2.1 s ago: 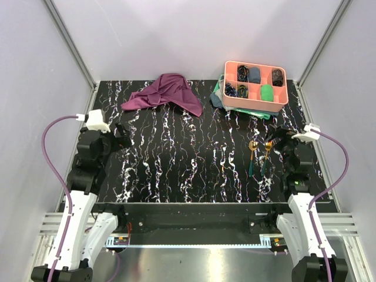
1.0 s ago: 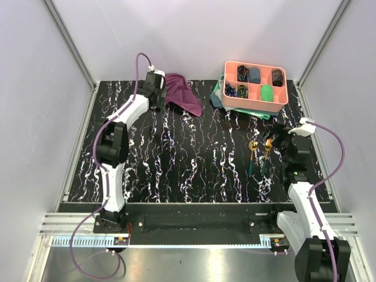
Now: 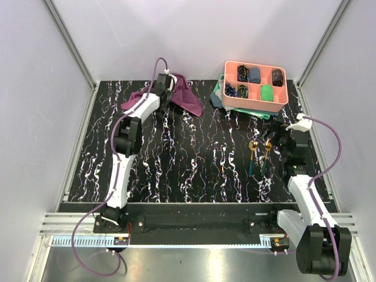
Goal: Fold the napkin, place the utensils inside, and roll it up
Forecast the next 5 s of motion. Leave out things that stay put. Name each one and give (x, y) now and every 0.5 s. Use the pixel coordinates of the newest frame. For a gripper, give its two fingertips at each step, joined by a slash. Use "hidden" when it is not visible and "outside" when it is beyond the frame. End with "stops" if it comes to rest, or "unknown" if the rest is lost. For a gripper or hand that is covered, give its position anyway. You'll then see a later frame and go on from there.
purple cloth napkin: (167, 95) (167, 95) (167, 96) (165, 119) (149, 142) (148, 143) (147, 143) (176, 157) stops
robot's left gripper: (150, 99)/(159, 103) (154, 101)/(155, 102) (152, 103)/(152, 103) (120, 128)/(120, 128) (111, 143)/(111, 143) (111, 147)/(111, 147) (111, 144)/(111, 144) (116, 138)/(116, 138) (121, 139)/(121, 139) (124, 139)/(124, 139) (125, 140)/(125, 140)
robot's right gripper: (265, 125)/(282, 131) (264, 126)/(281, 132) (256, 123)/(272, 127) (211, 130)/(226, 129) (200, 133)/(213, 131) (188, 133)/(199, 130) (195, 137)/(195, 137) (222, 181)/(228, 181) (190, 131)/(204, 128) (187, 138)/(198, 132) (193, 137)/(193, 137)

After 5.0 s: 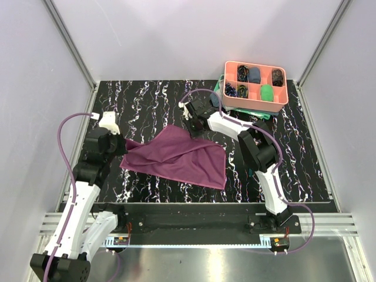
purple cloth napkin: (178, 157) (179, 151) (172, 159) (172, 159) (171, 159) (169, 160) (169, 161) (168, 159) (165, 152) (151, 138) (150, 140)
robot's left gripper: (125, 140)/(125, 140) (124, 129)/(124, 129) (109, 132)/(109, 132) (108, 133)/(108, 133) (109, 133)/(109, 133) (110, 133)/(110, 133) (111, 133)/(111, 133) (112, 133)/(112, 133) (111, 133)/(111, 133) (75, 109)/(75, 109) (63, 115)/(63, 115)
robot's right gripper: (192, 137)/(192, 137) (199, 121)/(199, 121) (193, 193)/(205, 184) (191, 157)/(203, 153) (192, 166)/(192, 166) (157, 179)/(167, 171) (184, 176)/(197, 168) (181, 179)/(189, 171) (189, 172)/(189, 172) (217, 119)/(217, 119) (232, 103)/(232, 103)

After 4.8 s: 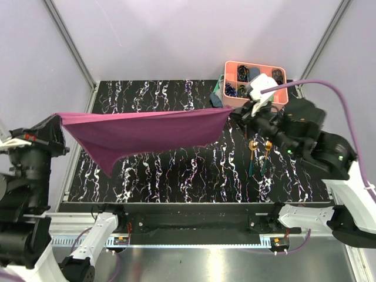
purple cloth napkin: (140, 133) (160, 147) (160, 143) (160, 141) (160, 141) (160, 141) (160, 141) (160, 141) (160, 141) (160, 141) (167, 141)
robot's left gripper: (55, 113)/(55, 113) (85, 105)/(85, 105) (85, 97)/(97, 93) (97, 93)/(117, 88) (115, 111)/(135, 109) stops
robot's right gripper: (230, 110)/(230, 110) (222, 88)/(222, 88) (183, 75)/(190, 69) (184, 103)/(198, 95) (208, 139)/(223, 138) (218, 156)/(227, 156) (219, 158)/(226, 158) (223, 155)/(228, 156) (222, 155)/(226, 155) (223, 155)/(223, 155) (236, 150)/(236, 150)

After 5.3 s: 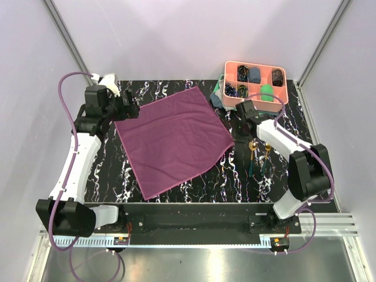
purple cloth napkin: (172, 140) (166, 139) (159, 138) (156, 138) (156, 138) (156, 138) (154, 137) (151, 133) stops
robot's left gripper: (118, 110)/(138, 108) (112, 109)/(132, 106) (105, 110)/(125, 105) (120, 125)/(133, 121) (128, 131)/(135, 128) (132, 133)/(133, 132) (128, 128)/(128, 128) (117, 117)/(117, 117) (116, 119)/(116, 119) (114, 118)/(114, 118) (107, 120)/(122, 115)
robot's right gripper: (235, 141)/(235, 141) (172, 130)/(172, 130) (132, 127)/(140, 126) (172, 126)/(183, 124) (209, 134)/(222, 132) (212, 138)/(225, 136) (213, 139)/(226, 137) (214, 141)/(227, 139) (214, 143)/(227, 141) (214, 144)/(227, 142) (225, 141)/(241, 142)

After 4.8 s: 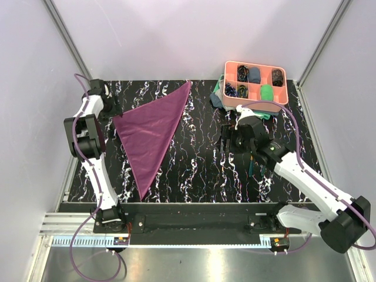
gold spoon with teal handle: (251, 158) (251, 158) (250, 158) (248, 158) (215, 152) (175, 137) (162, 130) stops
robot's left gripper: (108, 120)/(120, 116) (120, 117)/(136, 112) (137, 126)/(154, 124) (136, 122)/(152, 120) (134, 119)/(152, 117) (133, 117)/(151, 115) (133, 116)/(151, 114) (133, 116)/(151, 114) (133, 115)/(151, 114) (129, 111)/(148, 109) (127, 111)/(146, 108)
robot's right gripper: (217, 144)/(232, 144) (241, 145)/(255, 148) (241, 166)/(252, 168) (246, 167)/(246, 167) (213, 159)/(213, 159) (169, 142)/(169, 142) (158, 136)/(158, 136) (158, 138)/(158, 138) (155, 136)/(161, 138) (185, 142)/(194, 144) (255, 136)/(266, 143)

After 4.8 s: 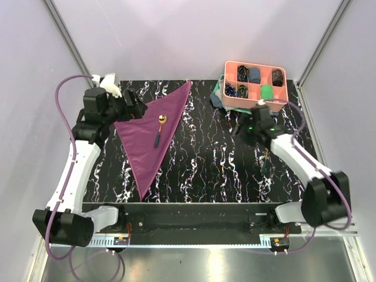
gold fork with teal handle: (266, 156) (267, 156) (265, 155) (257, 154) (231, 144) (189, 133) (173, 131) (165, 132) stops
robot's left gripper: (127, 108)/(146, 106) (127, 112)/(146, 110) (129, 113)/(147, 111) (129, 113)/(148, 111) (130, 113)/(148, 111) (128, 113)/(147, 111) (127, 113)/(144, 110) (128, 114)/(145, 110) (128, 114)/(145, 110) (127, 114)/(143, 110) (121, 113)/(138, 108)
robot's right gripper: (231, 134)/(241, 140) (256, 156)/(266, 162) (259, 164)/(265, 168) (254, 162)/(254, 162) (232, 155)/(232, 155) (188, 142)/(188, 142) (167, 142)/(167, 142) (164, 141)/(164, 141) (162, 143)/(162, 143) (158, 140)/(163, 142) (164, 131)/(170, 133)

